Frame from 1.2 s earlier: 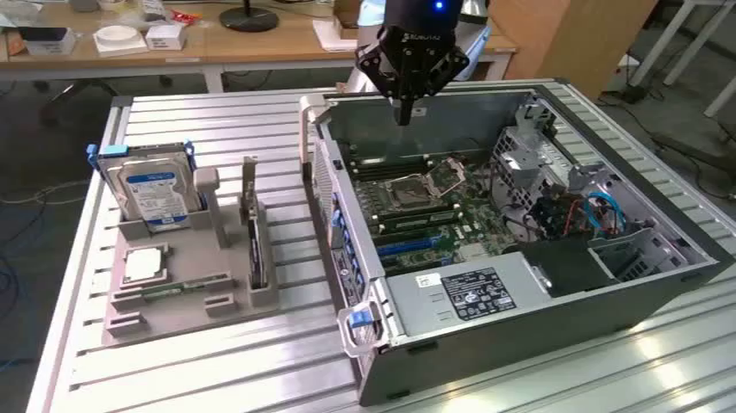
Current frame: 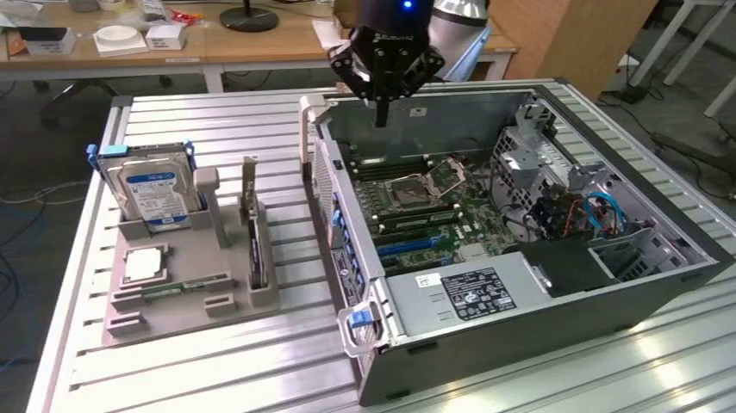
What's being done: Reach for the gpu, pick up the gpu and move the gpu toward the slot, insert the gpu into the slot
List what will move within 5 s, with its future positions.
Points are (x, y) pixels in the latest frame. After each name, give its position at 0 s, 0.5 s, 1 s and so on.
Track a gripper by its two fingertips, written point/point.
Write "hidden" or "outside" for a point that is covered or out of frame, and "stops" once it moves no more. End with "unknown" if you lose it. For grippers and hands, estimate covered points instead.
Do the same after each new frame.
gripper: (378, 125)/(378, 125) (360, 127)/(360, 127) (342, 129)/(342, 129) (324, 130)/(324, 130) (305, 132)/(305, 132) (286, 134)/(285, 134) (265, 136)/(265, 136) (245, 138)/(245, 138) (228, 139)/(228, 139) stops

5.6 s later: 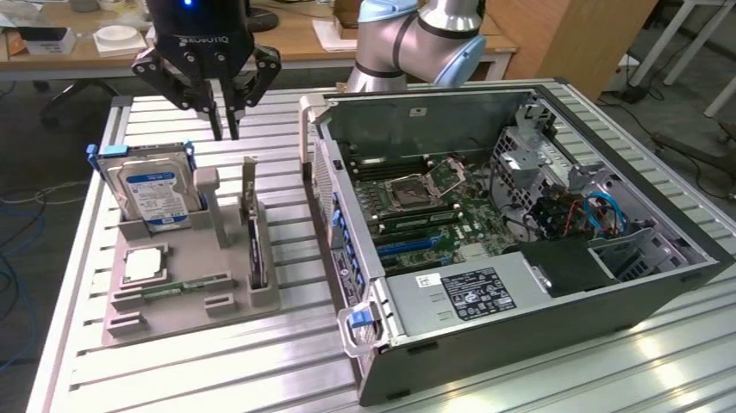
gripper: (232, 139)/(224, 140) (241, 138)/(215, 140) (250, 136)/(204, 139) (252, 135)/(201, 140) (253, 144)/(202, 150) (254, 153)/(203, 159) (256, 159)/(206, 166) (263, 164)/(213, 171) (265, 171)/(217, 178) (267, 177)/(220, 184) (269, 182)/(223, 190)

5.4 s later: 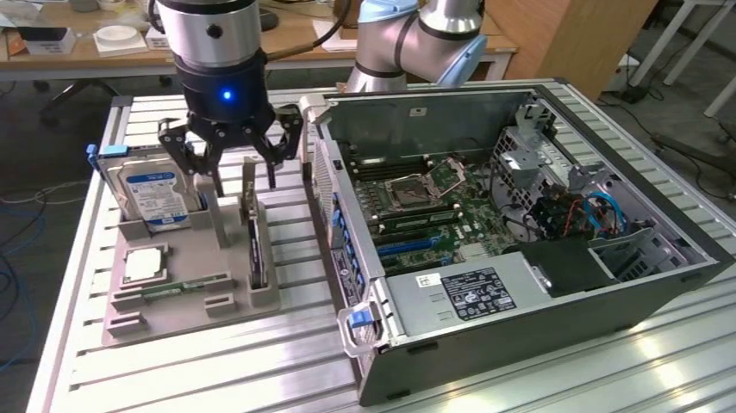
gripper: (270, 186)/(224, 194) (270, 191)/(225, 199) (271, 199)/(226, 208) (273, 208)/(228, 217) (273, 213)/(229, 222) (274, 218)/(230, 227) (274, 222)/(232, 231) (275, 227)/(233, 235) (276, 232)/(234, 238) (277, 236)/(235, 242) (277, 241)/(236, 246)

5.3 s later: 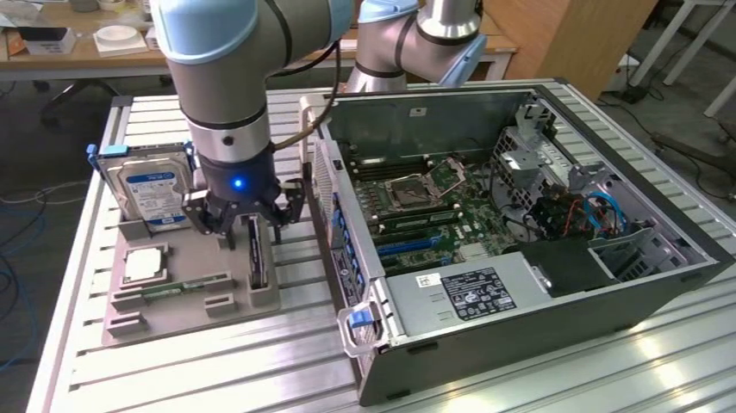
gripper: (277, 241)/(236, 246) (277, 240)/(236, 245) (277, 241)/(236, 246) (277, 241)/(236, 246) (274, 242)/(240, 246) (272, 242)/(242, 246) (269, 243)/(245, 246) (268, 243)/(244, 246) (267, 242)/(244, 245) stops

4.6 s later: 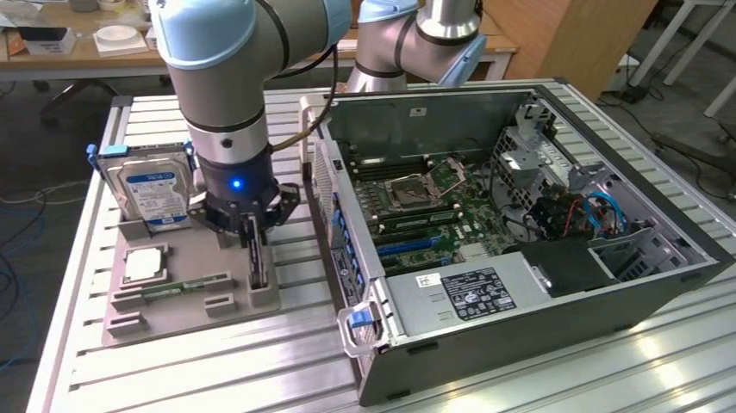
graphics card: (254, 234) (255, 234) (255, 234) (255, 234) (255, 234) (254, 229) (251, 222) (249, 214) (247, 206) (245, 200) (245, 200)
gripper: (266, 242)/(245, 244) (262, 242)/(249, 244) (262, 242)/(249, 244) (262, 242)/(249, 244) (262, 242)/(249, 244) (261, 237)/(248, 239) (259, 229)/(246, 230) (258, 219)/(245, 221) (256, 210)/(243, 211) stops

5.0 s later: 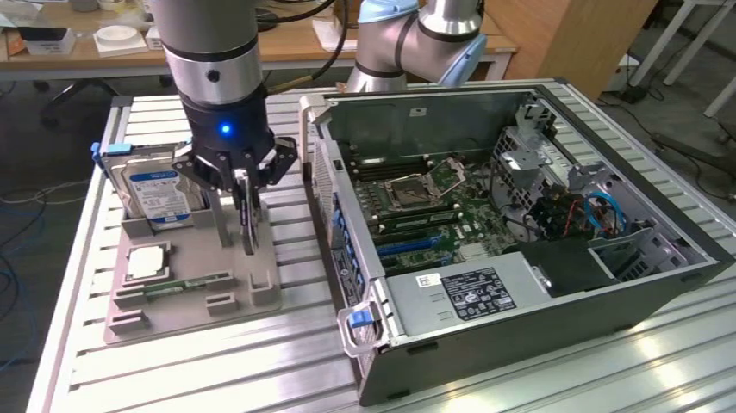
graphics card: (245, 200) (245, 198) (243, 189) (240, 178) (238, 169) (236, 162) (235, 157) (230, 147) (228, 137) (227, 129) (227, 125)
gripper: (256, 205)/(242, 206) (255, 204)/(242, 206) (254, 194)/(240, 195) (252, 181)/(237, 182) (249, 169)/(234, 170) (246, 164)/(230, 165) (242, 158)/(226, 160) (239, 145)/(223, 147) (238, 139)/(221, 140) (236, 128)/(219, 129) (236, 125)/(219, 126)

